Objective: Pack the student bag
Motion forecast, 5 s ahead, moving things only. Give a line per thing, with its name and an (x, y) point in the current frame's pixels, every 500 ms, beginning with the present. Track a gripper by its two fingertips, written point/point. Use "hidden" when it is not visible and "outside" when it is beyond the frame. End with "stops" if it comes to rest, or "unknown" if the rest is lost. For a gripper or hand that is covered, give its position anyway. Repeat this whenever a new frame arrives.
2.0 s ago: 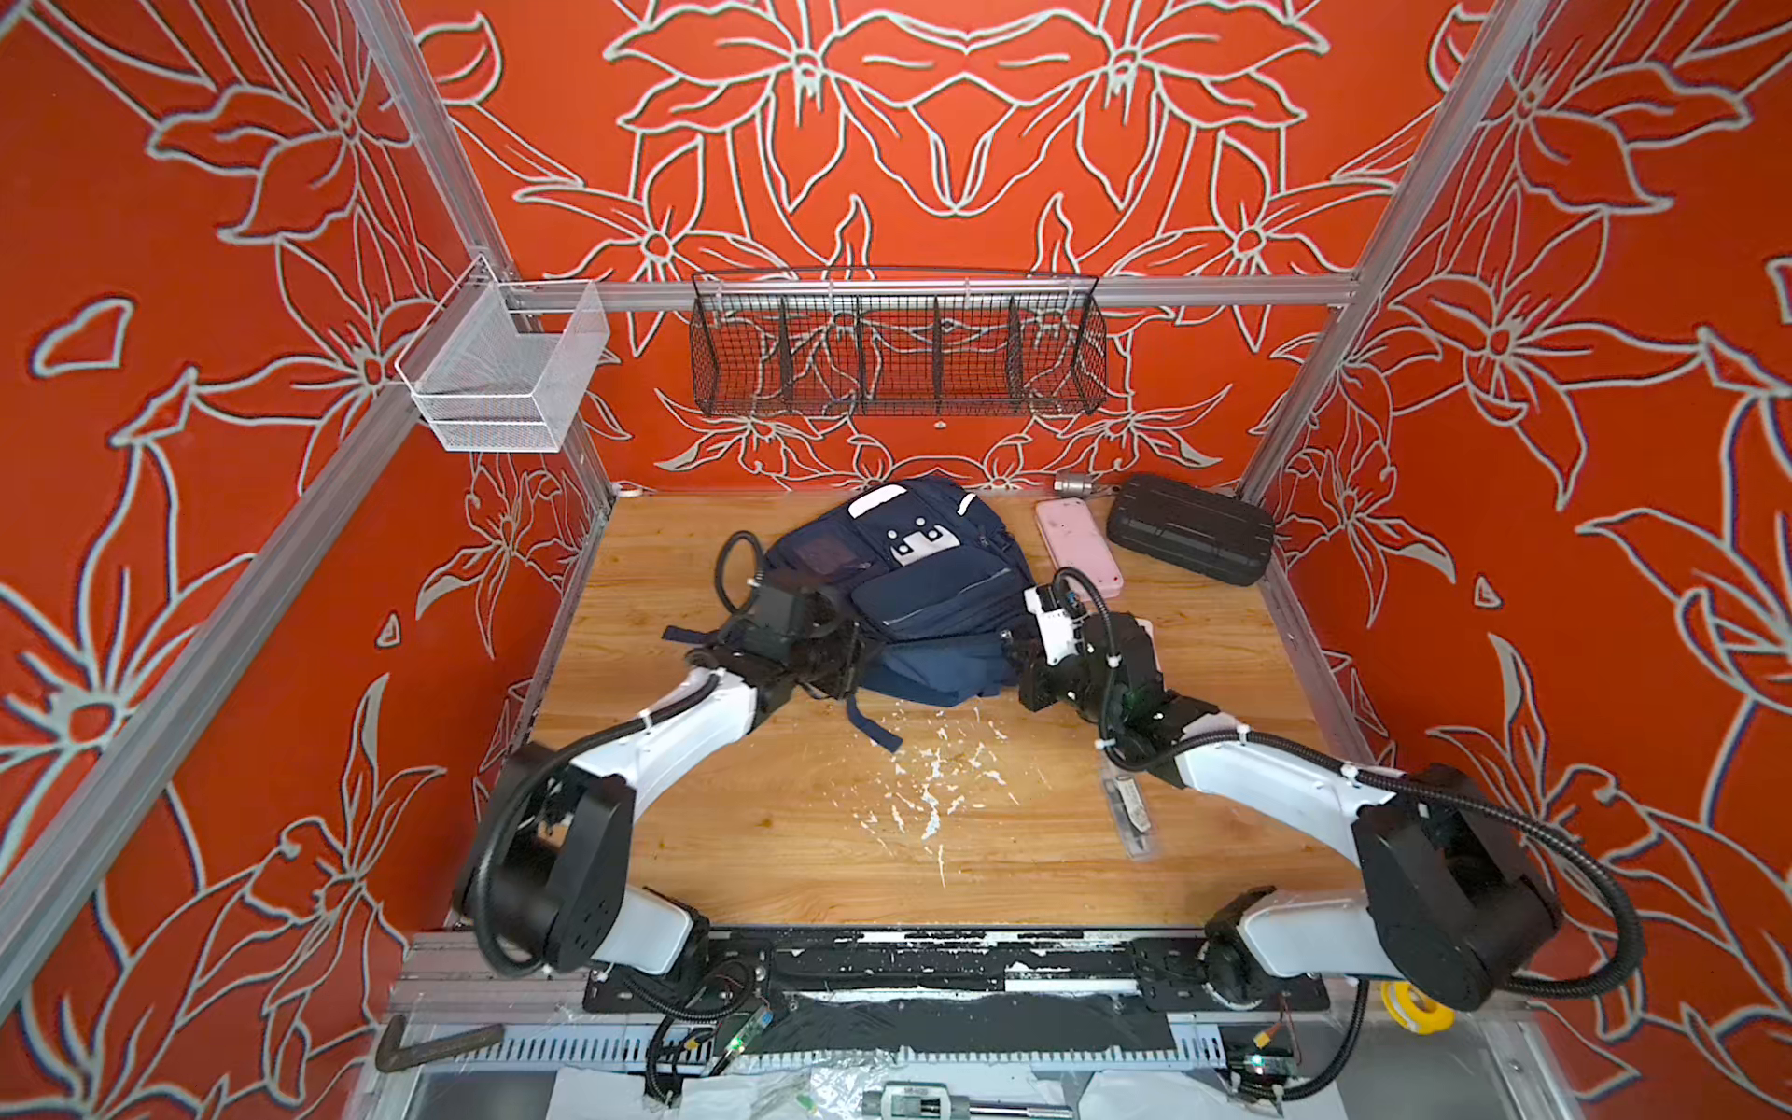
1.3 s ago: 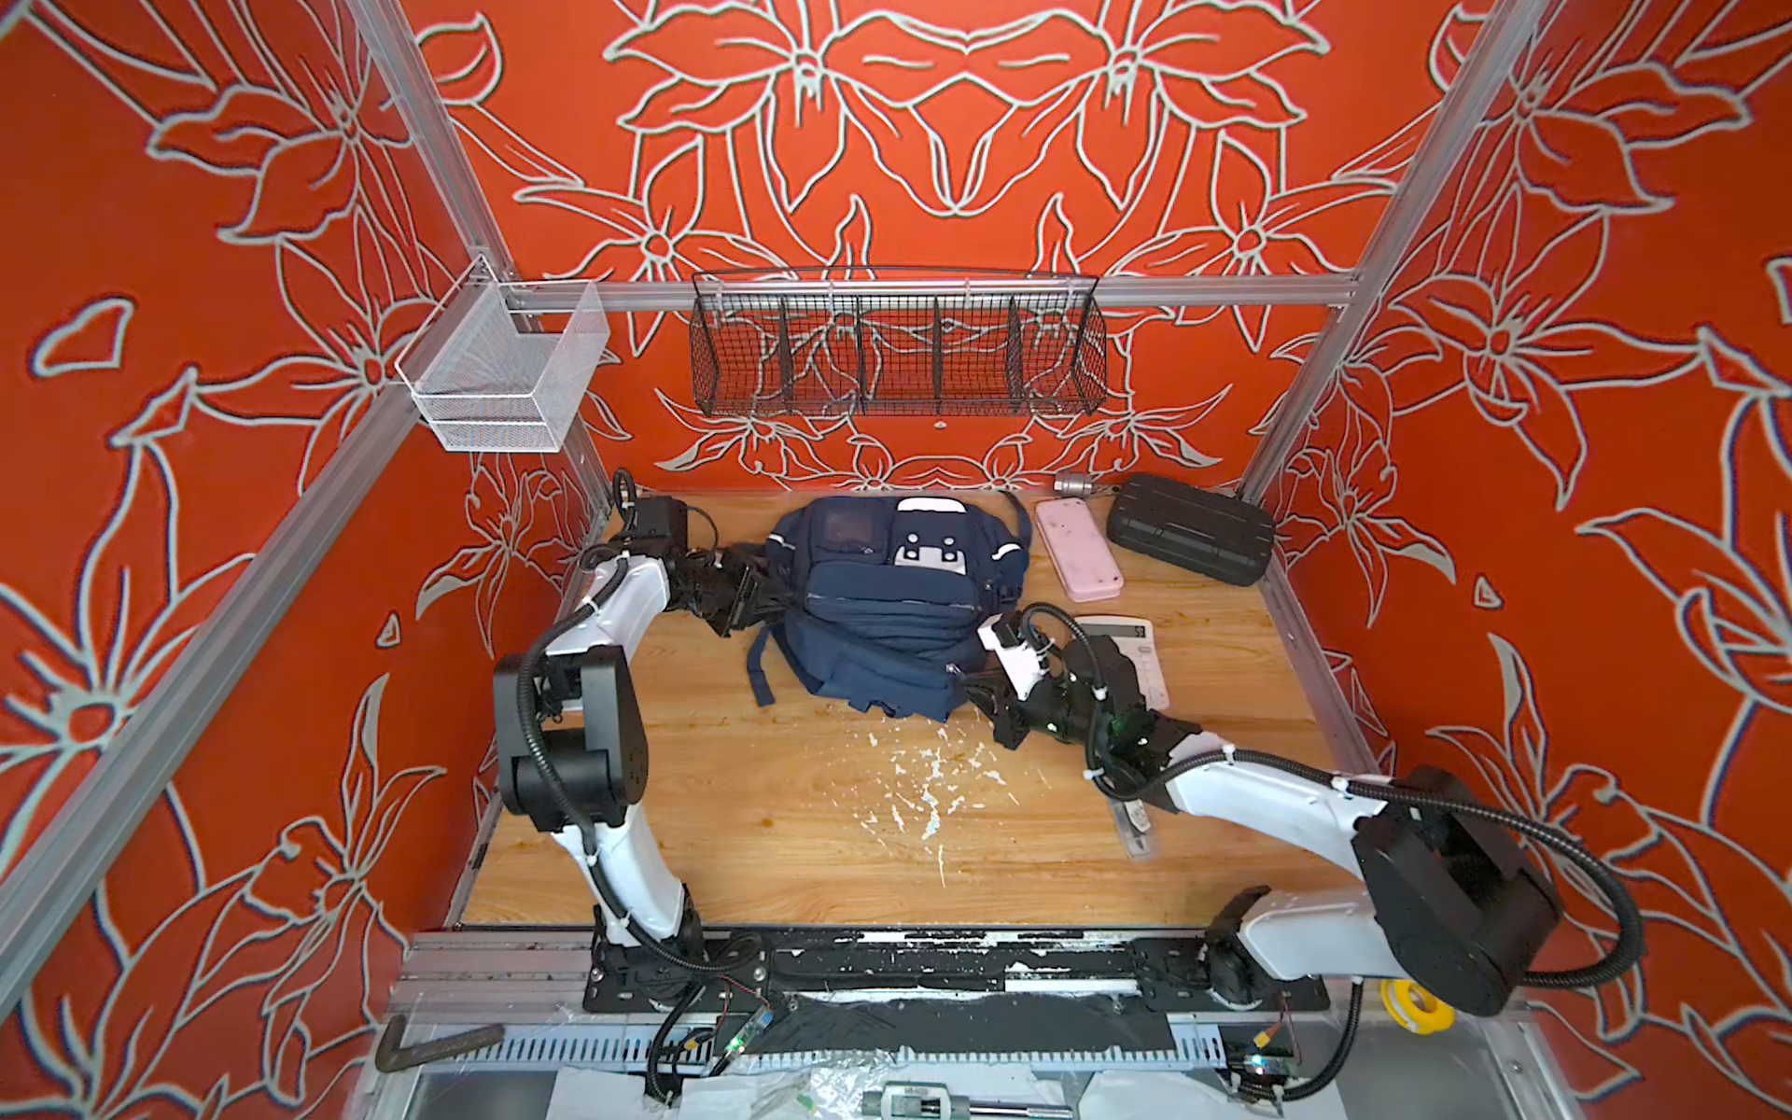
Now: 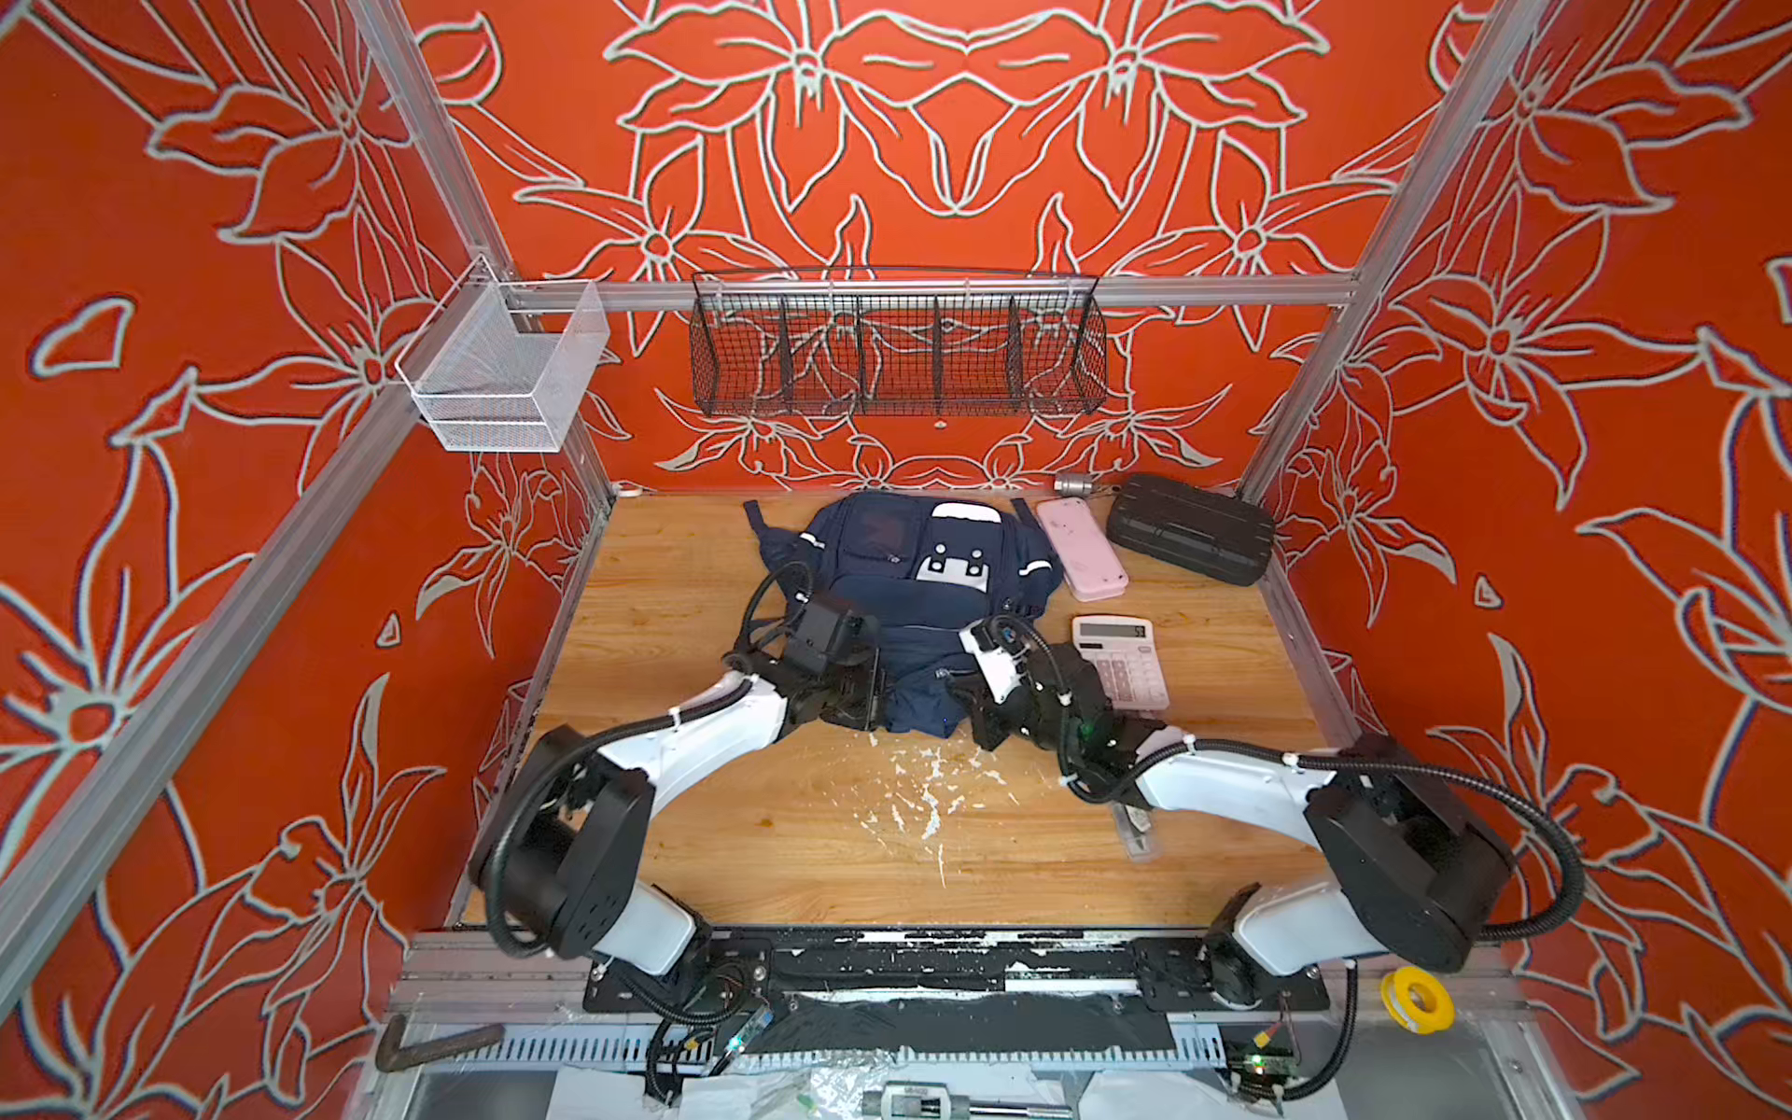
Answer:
navy blue backpack: (907, 605) (885, 613) (888, 628) (890, 641) (888, 639) (885, 636) (877, 640) (866, 648) stops
left gripper: (874, 714)/(879, 697) (832, 720)/(837, 703) (848, 678)/(862, 652) (867, 639)/(888, 606) (898, 702)/(914, 682) (897, 717)/(914, 702) (890, 696)/(902, 684) (876, 680)/(884, 669) (861, 680)/(869, 668) stops
right gripper: (952, 694)/(958, 683) (1008, 644)/(1014, 633) (1021, 635)/(1027, 620) (1033, 628)/(1037, 608) (1044, 650)/(1033, 626) (1052, 671)/(1029, 643) (1027, 662)/(1018, 640) (999, 645)/(1002, 629) (985, 631)/(988, 618) stops

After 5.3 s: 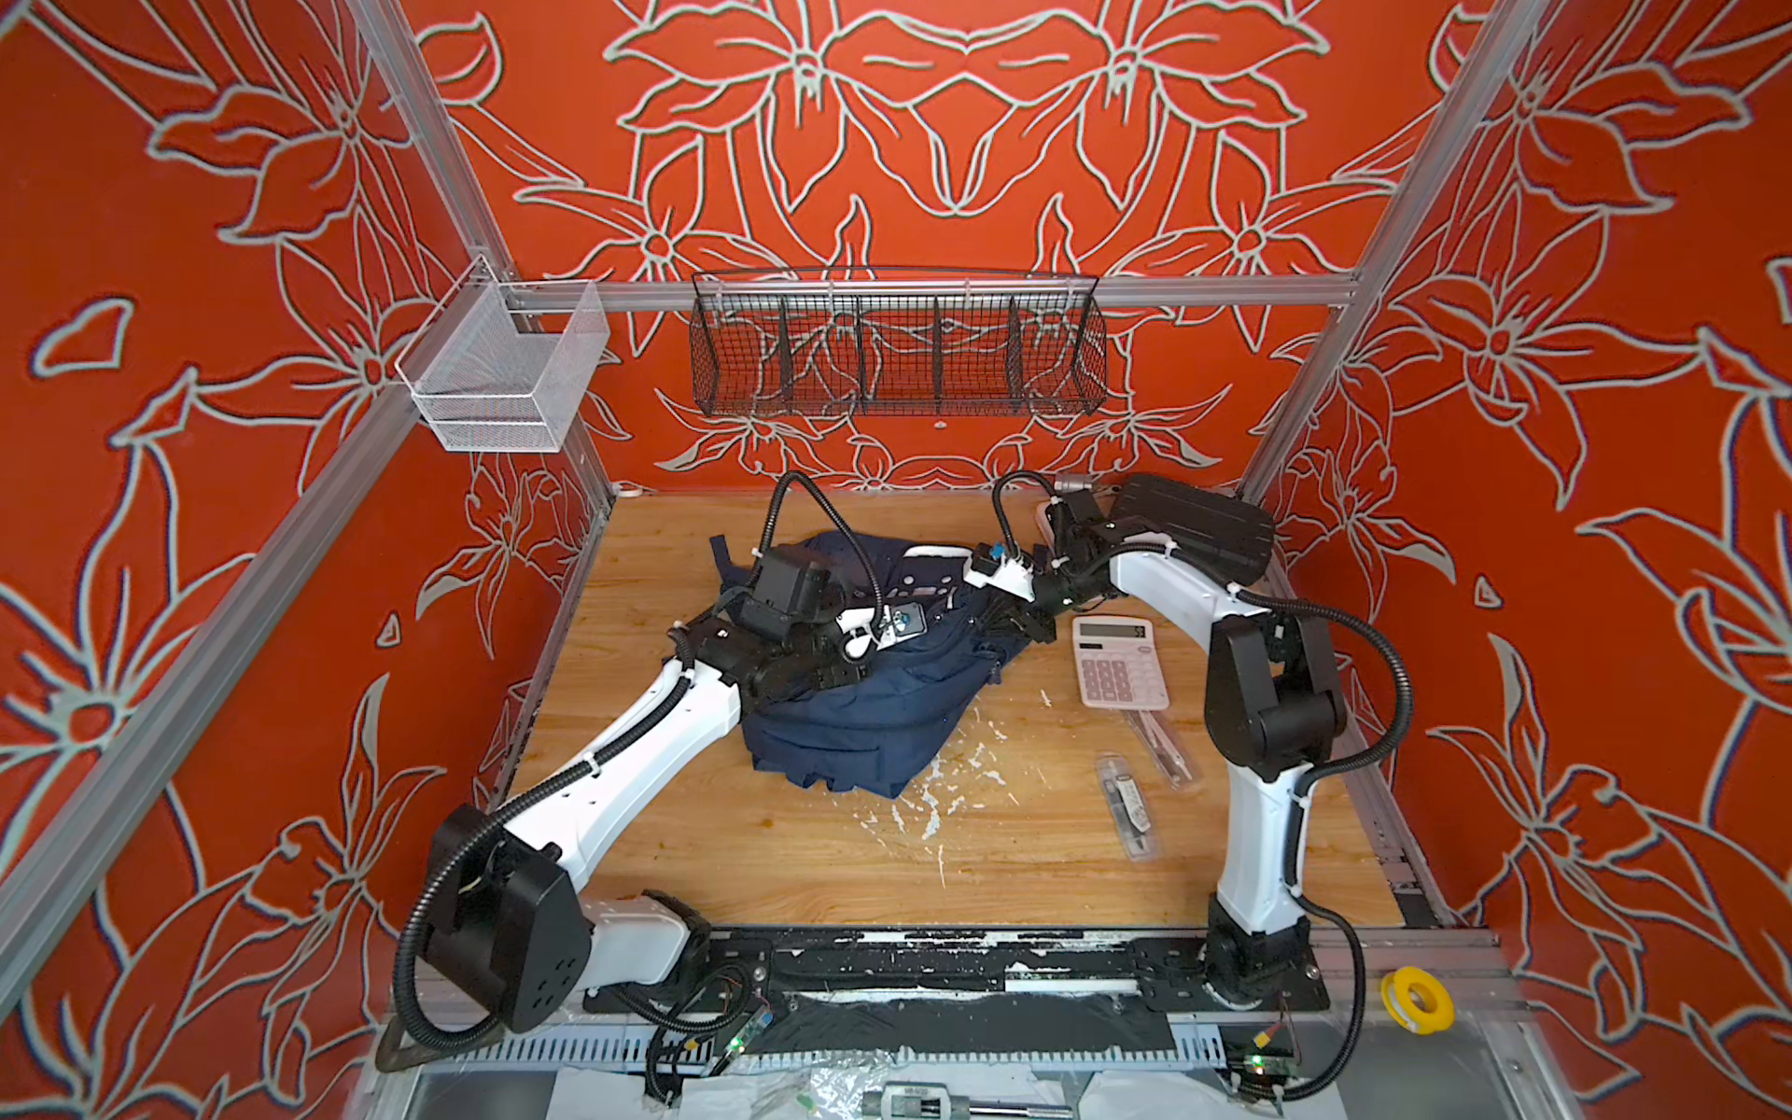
left gripper: (851, 675)/(860, 664) (849, 672)/(858, 661) (847, 669)/(856, 658) (842, 667)/(851, 656) (828, 669)/(837, 658) (826, 669)/(834, 658) (830, 669)/(838, 658) (834, 669)/(842, 658) (833, 671)/(841, 660) (829, 675)/(837, 664) (787, 686)/(795, 675)
right gripper: (983, 622)/(983, 610) (981, 622)/(981, 610) (979, 622)/(979, 610) (976, 619)/(976, 608) (971, 613)/(971, 602) (966, 624)/(966, 613) (965, 626)/(966, 614) (963, 627)/(966, 616) (961, 632)/(964, 621) (955, 644)/(958, 633) (946, 655)/(949, 644)

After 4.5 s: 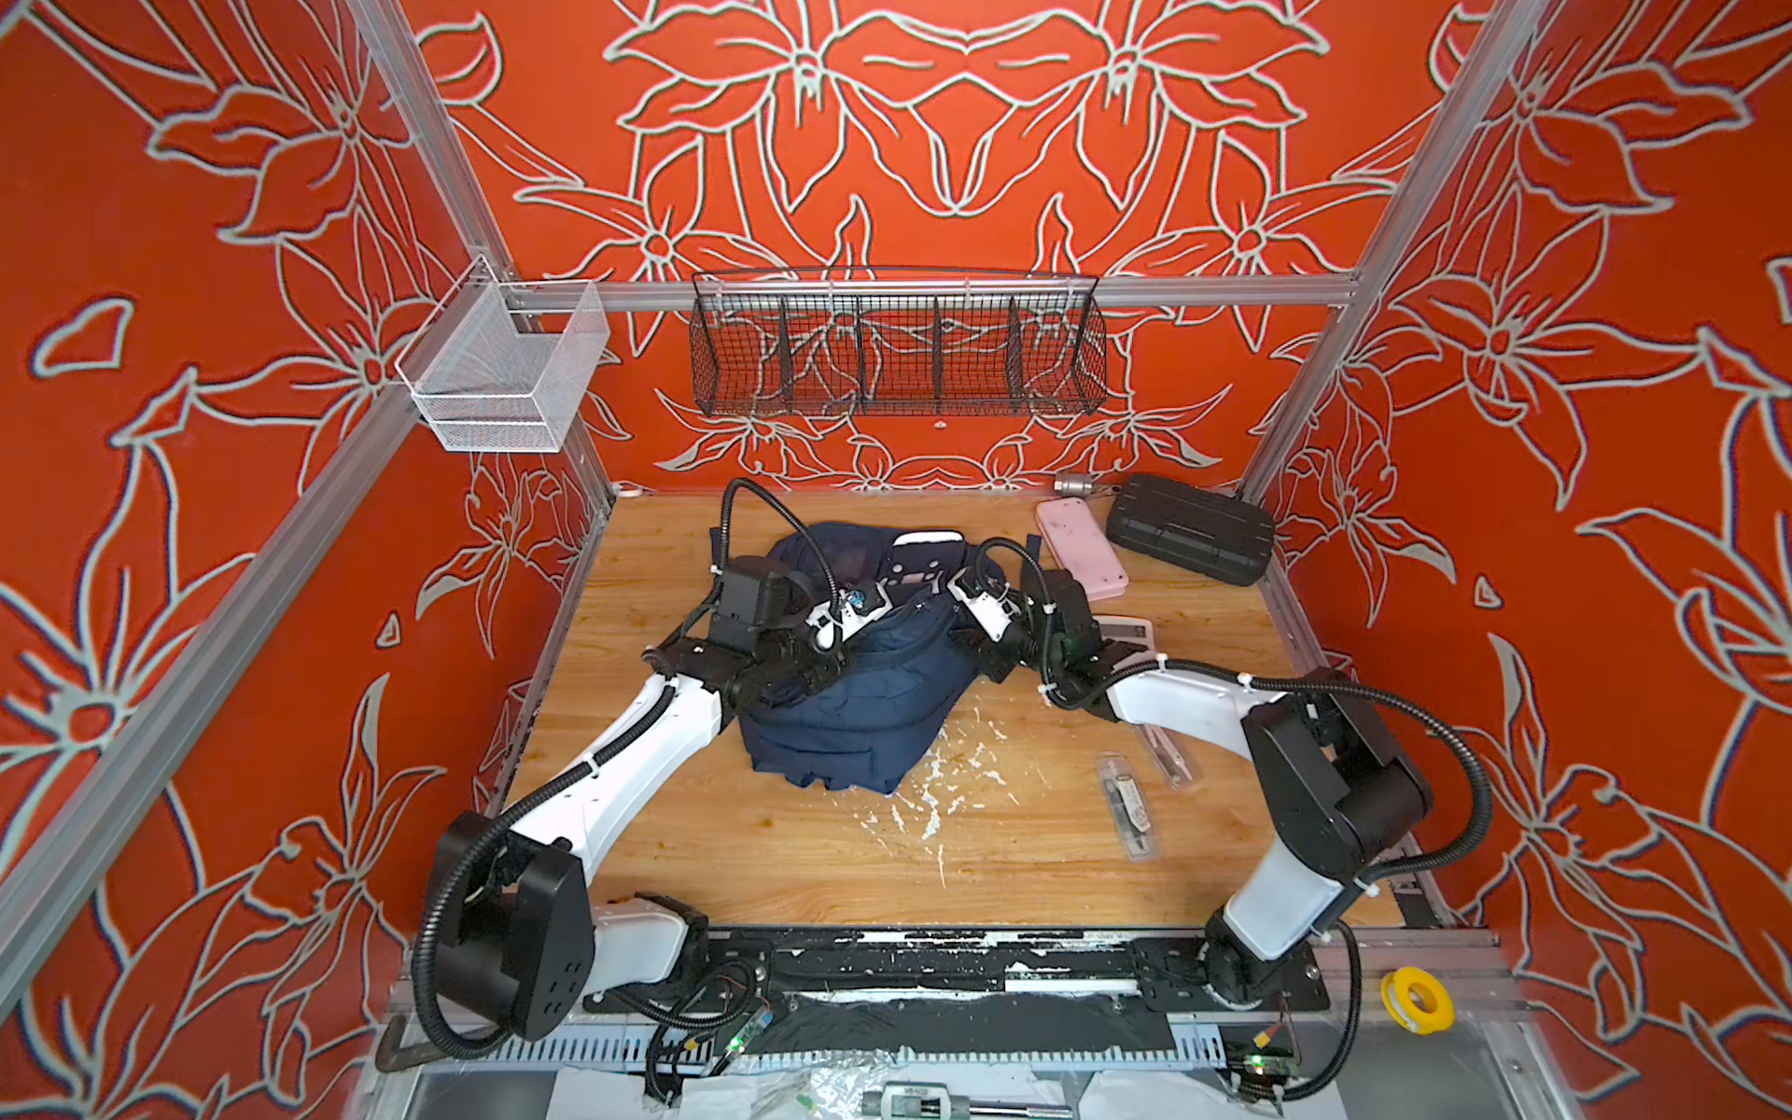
left gripper: (829, 675)/(837, 664) (787, 686)/(795, 675) (784, 694)/(792, 683) (781, 700)/(790, 689) (781, 700)/(790, 689) (781, 700)/(790, 689) (781, 700)/(790, 689) (781, 700)/(790, 689) (790, 701)/(798, 690) (808, 697)/(817, 686) (833, 683)/(843, 672)
right gripper: (955, 644)/(958, 633) (946, 655)/(949, 644) (946, 641)/(948, 630) (946, 631)/(946, 620) (943, 636)/(943, 625) (937, 641)/(937, 630) (931, 652)/(931, 641) (924, 643)/(924, 632) (927, 624)/(927, 613) stops

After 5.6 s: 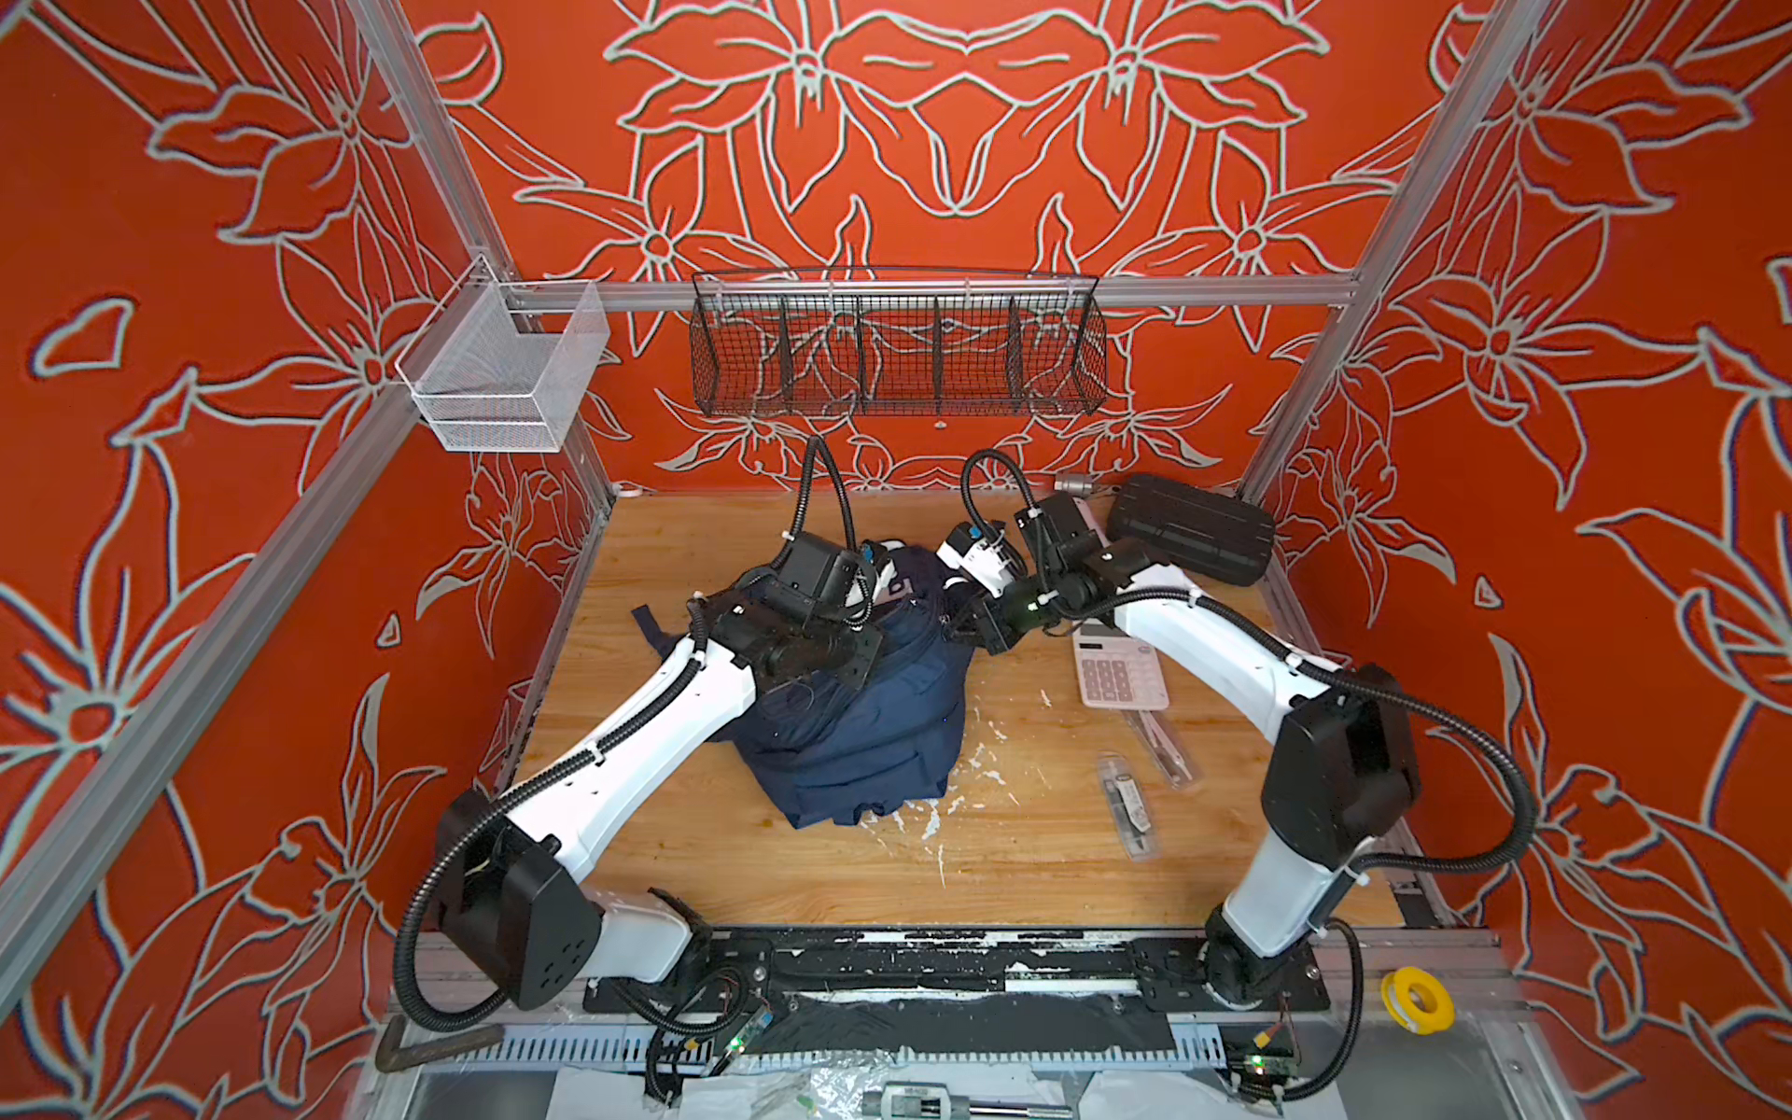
navy blue backpack: (843, 686) (846, 703) (841, 699) (831, 693) (839, 692) (848, 685) (844, 672) (848, 666) (855, 662) (859, 645) (857, 634)
left gripper: (862, 666)/(874, 655) (869, 657)/(880, 646) (872, 650)/(884, 639) (868, 645)/(879, 634) (870, 658)/(882, 647) (861, 681)/(872, 670) (848, 646)/(859, 634) (864, 619)/(872, 608) (886, 598)/(892, 587) (884, 582)/(889, 571) (873, 573)/(879, 562)

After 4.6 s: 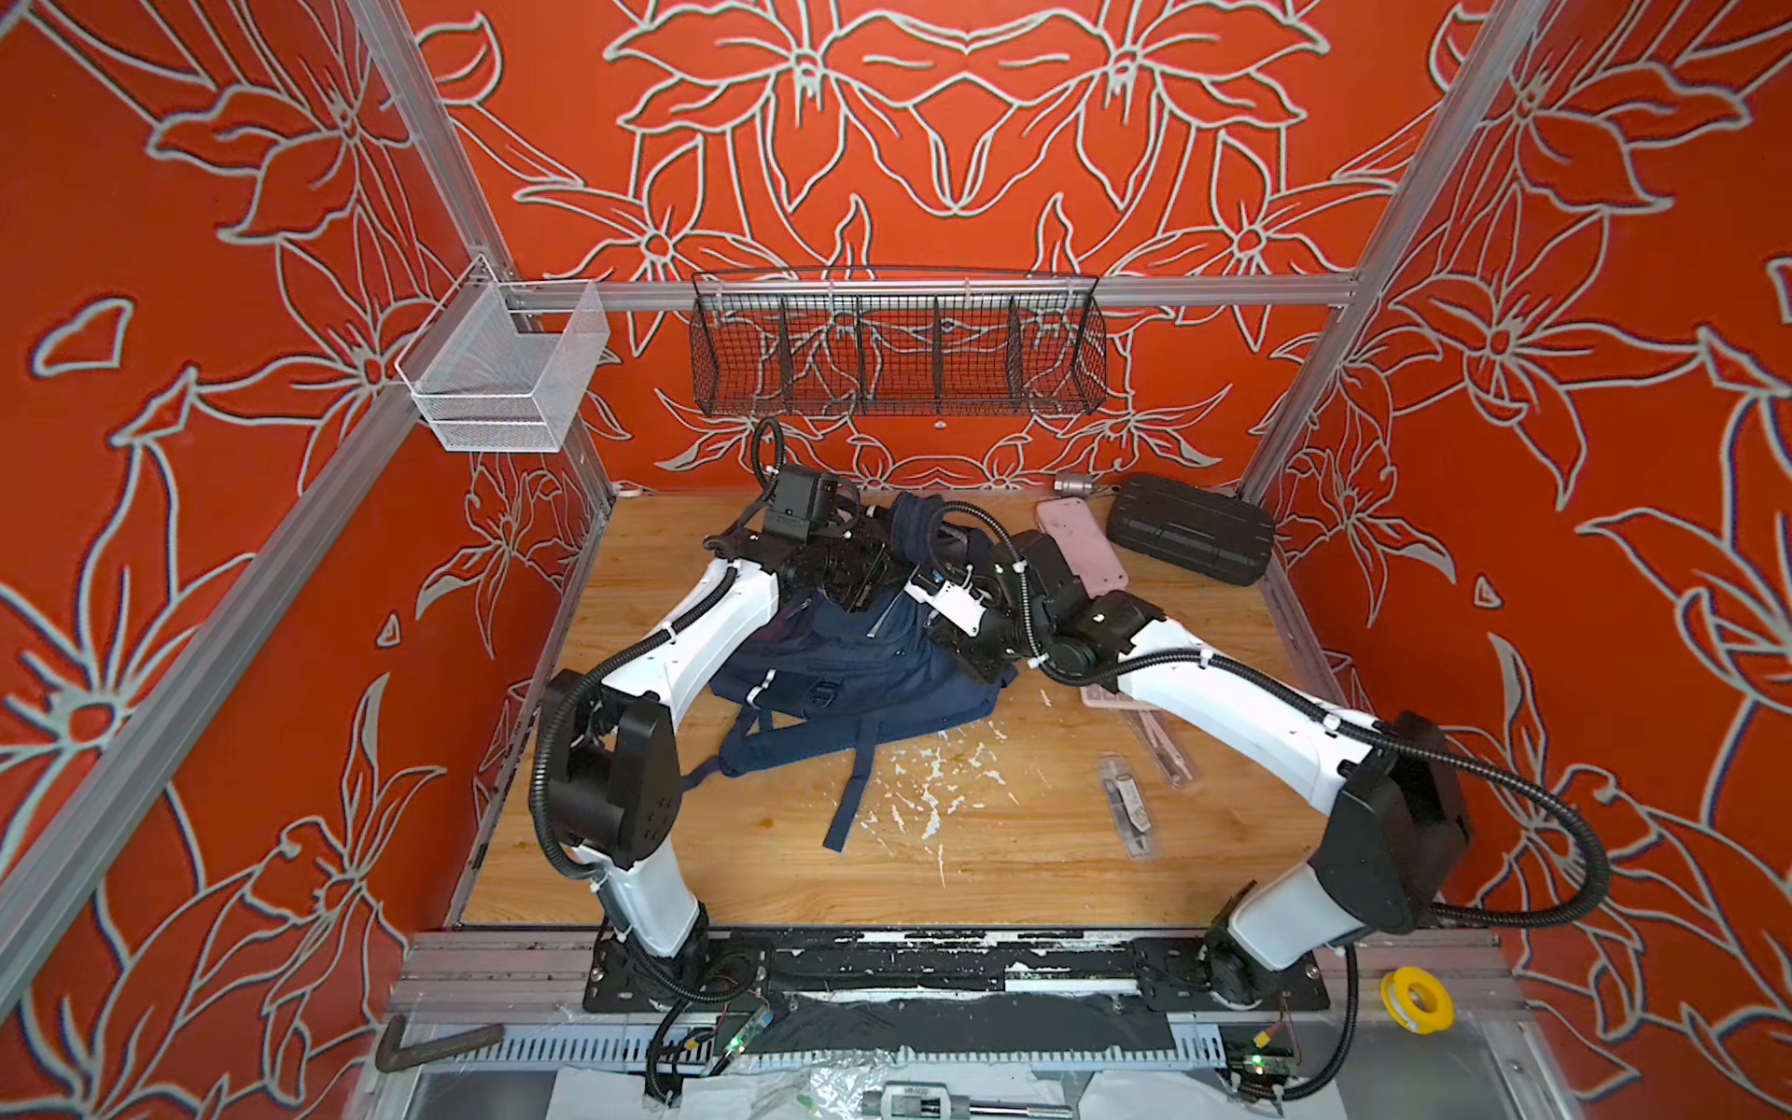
navy blue backpack: (860, 641) (857, 633) (843, 675) (834, 702) (834, 708) (835, 706) (836, 695) (837, 683) (843, 663) stops
left gripper: (882, 580)/(888, 568) (871, 571)/(876, 560) (869, 592)/(875, 581) (874, 612)/(881, 600) (888, 631)/(899, 619) (892, 635)/(902, 624) (881, 614)/(891, 603) (870, 592)/(879, 581) (868, 568)/(875, 556) stops
right gripper: (930, 630)/(930, 619) (921, 644)/(921, 633) (933, 646)/(933, 635) (942, 647)/(942, 636) (945, 649)/(945, 638) (941, 655)/(941, 644) (928, 661)/(928, 650) (915, 668)/(915, 657) (883, 688)/(883, 677) (861, 696)/(861, 685) (859, 706)/(859, 694)

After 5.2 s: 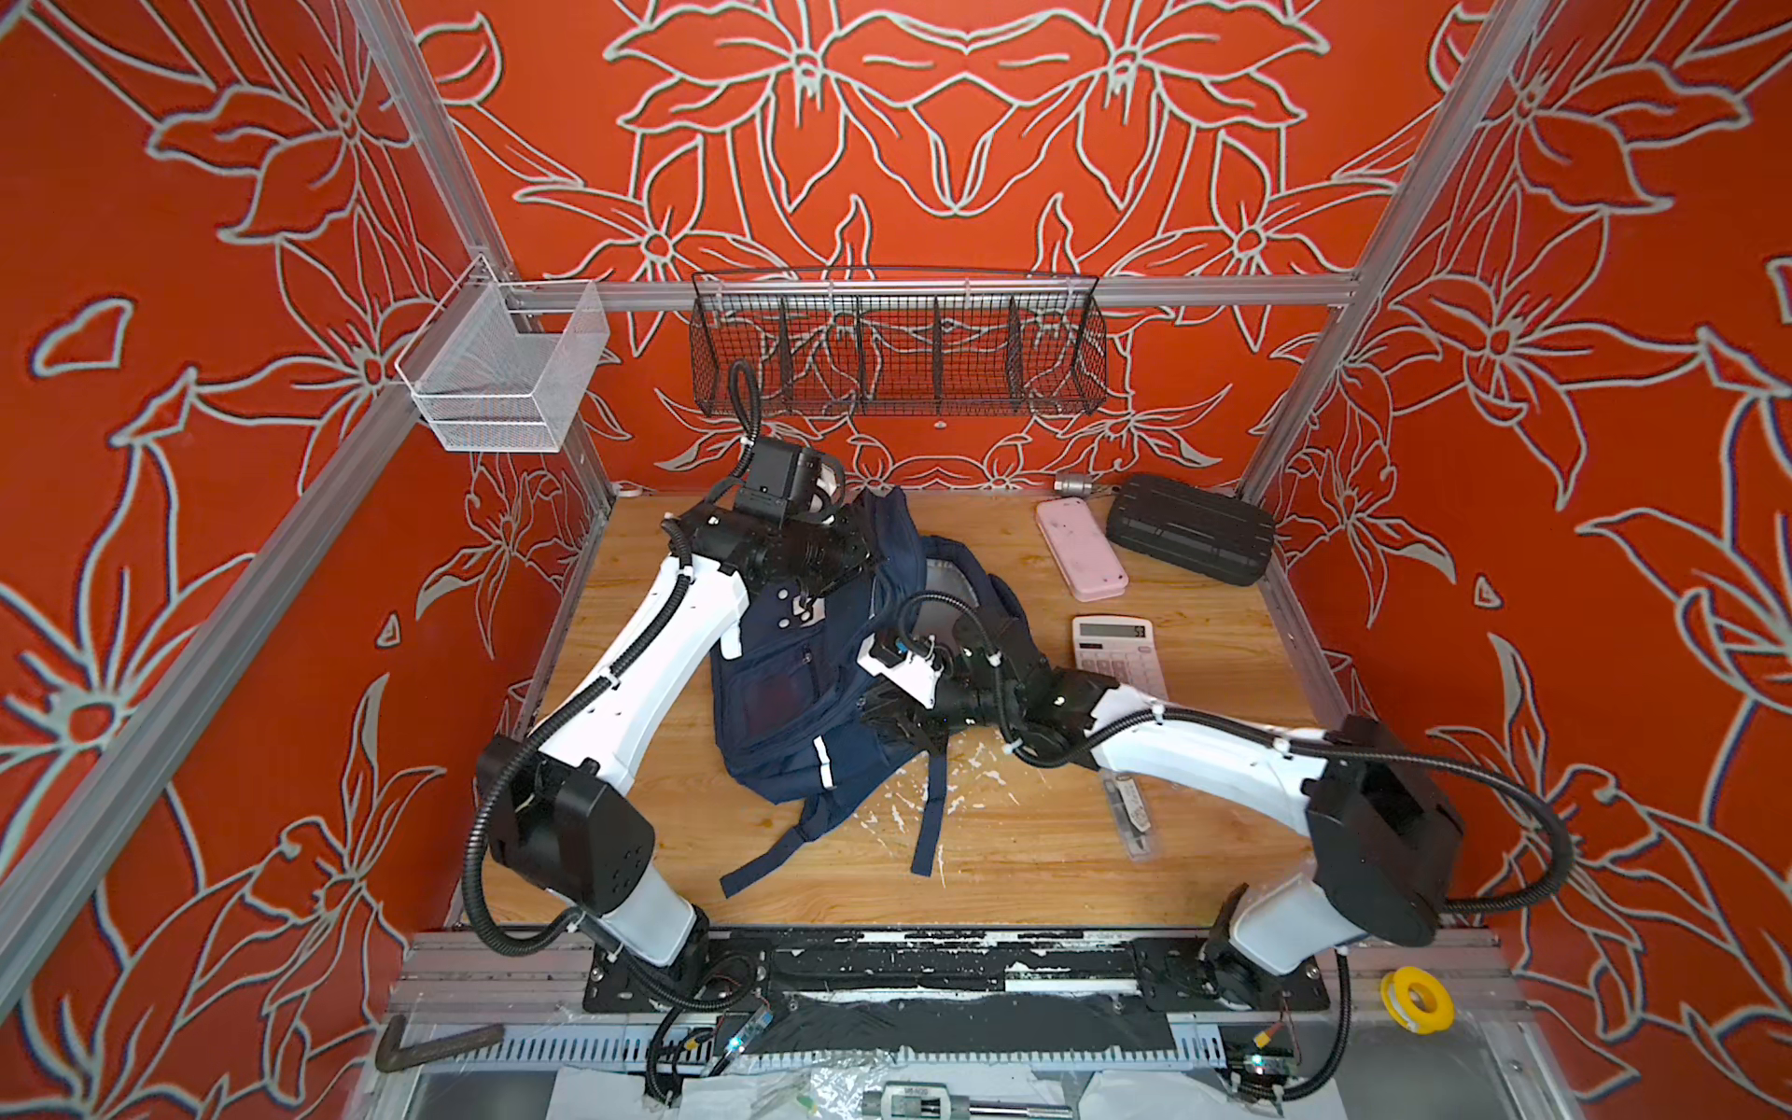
navy blue backpack: (854, 655) (854, 672) (849, 684) stops
left gripper: (862, 560)/(868, 549) (843, 616)/(848, 602) (882, 624)/(887, 591) (916, 627)/(921, 580) (916, 627)/(921, 580) (913, 630)/(918, 582) (978, 607)/(986, 582) (1056, 613)/(1069, 596) (1068, 645)/(1086, 628) (1070, 668)/(1093, 645) (1081, 666)/(1100, 647)
right gripper: (862, 711)/(862, 700) (983, 686)/(980, 669) (1033, 691)/(1030, 671) (1072, 708)/(1070, 686) (1078, 759)/(1078, 734) (1081, 706)/(1078, 680) (1125, 661)/(1129, 636) (1125, 657)/(1140, 634) stops

